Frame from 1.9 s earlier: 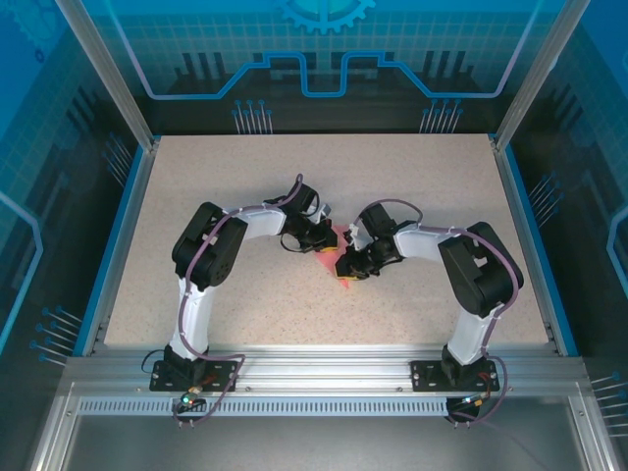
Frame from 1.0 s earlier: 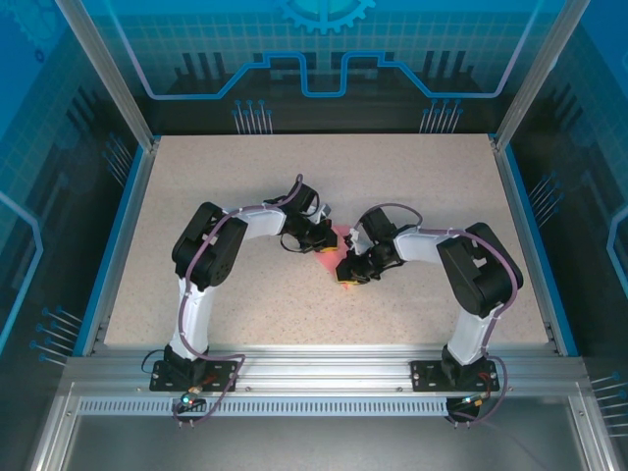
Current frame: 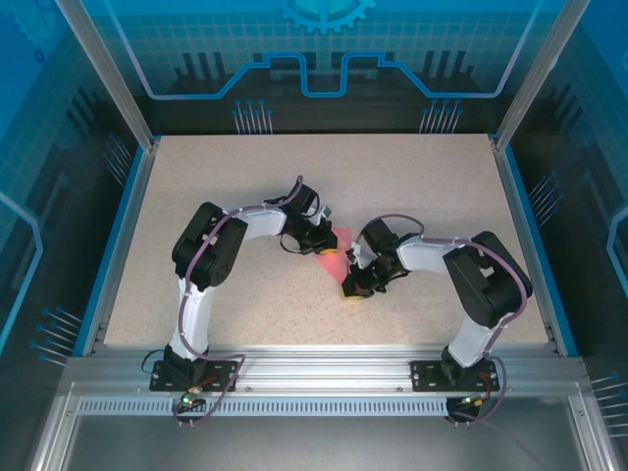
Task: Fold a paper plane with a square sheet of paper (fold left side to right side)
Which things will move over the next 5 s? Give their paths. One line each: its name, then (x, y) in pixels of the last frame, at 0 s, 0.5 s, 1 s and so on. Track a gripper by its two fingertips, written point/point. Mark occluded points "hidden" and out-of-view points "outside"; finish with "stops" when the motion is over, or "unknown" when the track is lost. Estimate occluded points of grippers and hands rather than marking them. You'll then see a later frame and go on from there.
robot's left gripper: (336, 251)/(336, 251) (336, 251)/(336, 251) (336, 250)/(336, 250) (335, 248)/(335, 248) (332, 241)/(332, 241) (325, 224)/(325, 224) (307, 217)/(308, 217) (337, 253)/(337, 253) (341, 261)/(341, 261) stops
robot's right gripper: (344, 296)/(344, 297) (341, 273)/(341, 273) (343, 276)/(343, 276) stops

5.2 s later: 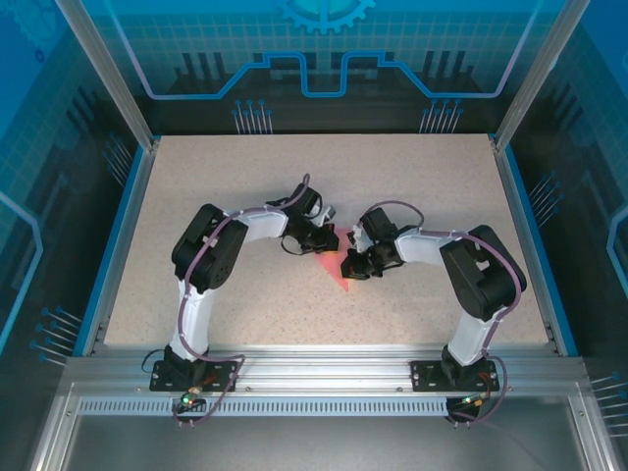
pink folded paper: (334, 252) (336, 256) (336, 256) (336, 256) (336, 256) (336, 256) (336, 257) (337, 256) (336, 214) (342, 196) (343, 199)
robot's left gripper: (337, 251)/(337, 251) (333, 236)/(339, 234) (314, 229)/(323, 226) (321, 246)/(330, 243) (325, 245)/(335, 242) (325, 246)/(335, 242) (331, 243)/(341, 239) (338, 239)/(338, 239) (332, 192)/(332, 192) (338, 178)/(338, 178) (341, 180)/(341, 180)
robot's right gripper: (344, 278)/(344, 278) (343, 279)/(346, 280) (355, 257)/(369, 259) (354, 259)/(368, 262) (342, 250)/(353, 252) (346, 250)/(347, 250) (346, 252)/(349, 253) (359, 247)/(377, 252) (353, 248)/(366, 258) (345, 240)/(353, 248) (344, 213)/(348, 217)

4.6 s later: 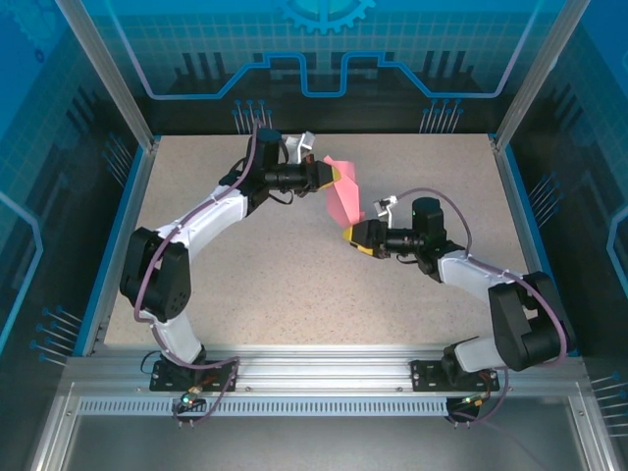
pink folded paper: (343, 194) (343, 200) (345, 205) (352, 209) (362, 231) (362, 256) (350, 262) (343, 260) stops
robot's left gripper: (339, 177)/(339, 177) (342, 180)/(342, 180) (343, 184)/(345, 182) (308, 183)/(323, 179) (243, 192)/(273, 185) (235, 193)/(266, 184) (244, 203)/(272, 191) (281, 236)/(303, 223) (313, 257)/(328, 247) (326, 241)/(326, 241) (322, 239)/(322, 239)
robot's right gripper: (344, 235)/(351, 242) (345, 211)/(349, 214) (348, 214)/(350, 215) (357, 220)/(359, 220) (369, 230)/(372, 228) (358, 252)/(360, 247) (339, 277)/(357, 259) (362, 250)/(393, 245) (369, 247)/(398, 250) (371, 238)/(398, 242) (357, 237)/(372, 238)

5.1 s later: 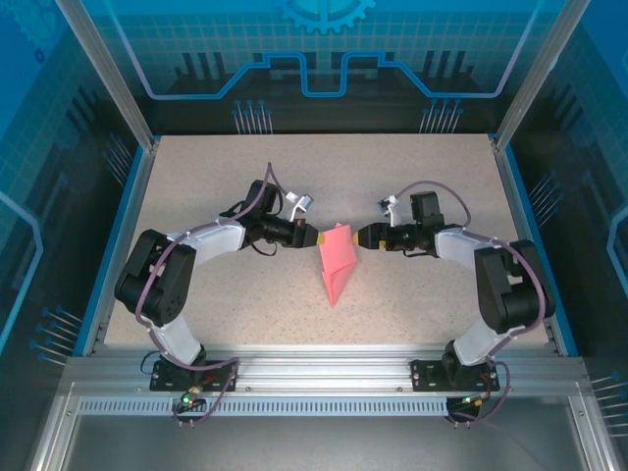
pink folded paper: (338, 260) (339, 263) (339, 266) (339, 267) (340, 263) (337, 253) (337, 253) (336, 254) (339, 257) (344, 257) (350, 256)
robot's left gripper: (323, 241)/(323, 241) (324, 244)/(324, 244) (324, 245)/(324, 245) (317, 246)/(325, 246) (313, 244)/(329, 253) (324, 272)/(342, 287) (327, 271)/(344, 288) (328, 273)/(337, 283) (331, 277)/(334, 280) (334, 278)/(337, 280) (344, 273)/(347, 274)
robot's right gripper: (354, 239)/(367, 240) (343, 245)/(348, 245) (347, 248)/(349, 247) (351, 250)/(352, 250) (349, 242)/(349, 242) (350, 238)/(350, 238) (350, 238)/(350, 238) (349, 240)/(349, 240) (349, 240)/(349, 240) (369, 224)/(387, 231) (378, 255)/(397, 263)

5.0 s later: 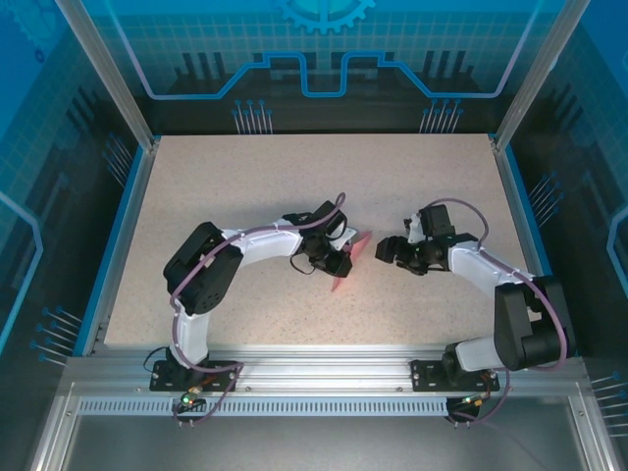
pink folded paper: (350, 256) (357, 249) stops
robot's left gripper: (344, 273)/(347, 274) (350, 266)/(352, 267) (351, 269)/(353, 269) (353, 270)/(355, 270) (354, 270)/(356, 269) (353, 270)/(356, 269) (345, 266)/(355, 265) (340, 250)/(349, 247) (349, 244)/(352, 243) stops
robot's right gripper: (378, 255)/(397, 263) (371, 255)/(386, 264) (366, 249)/(379, 258) (366, 249)/(378, 257) (360, 237)/(370, 244) (357, 241)/(367, 247) (357, 241)/(367, 248) (357, 241)/(367, 248) (357, 241)/(367, 248) (358, 238)/(370, 247) (363, 229)/(377, 241)

